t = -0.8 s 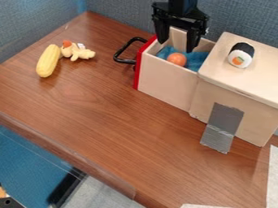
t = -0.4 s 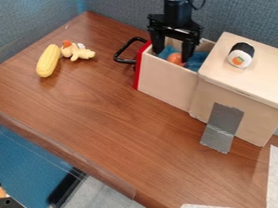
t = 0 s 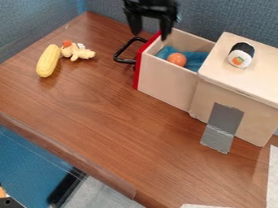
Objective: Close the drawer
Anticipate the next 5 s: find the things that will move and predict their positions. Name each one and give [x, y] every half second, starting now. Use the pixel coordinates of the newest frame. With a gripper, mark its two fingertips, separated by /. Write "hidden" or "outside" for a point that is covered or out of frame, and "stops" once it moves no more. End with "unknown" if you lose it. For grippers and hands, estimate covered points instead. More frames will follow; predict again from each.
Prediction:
wooden drawer with red front: [172, 67] [172, 67] [172, 67] [172, 67] [172, 67] [185, 72] [199, 77] [209, 81] [213, 82] [220, 85] [226, 88]
blue cloth: [184, 60] [184, 60] [184, 60] [184, 60] [184, 60] [198, 65] [212, 70] [223, 74] [223, 74] hidden hidden
black robot gripper: [136, 34]/[164, 40] [120, 37]/[147, 40] [112, 41]/[135, 43] [114, 49]/[129, 51] [117, 57]/[123, 58] [130, 60]/[136, 61] [143, 63]/[149, 64] [154, 66]/[160, 66] [156, 68]/[163, 68] [163, 71]/[169, 71] [168, 69]/[180, 71]

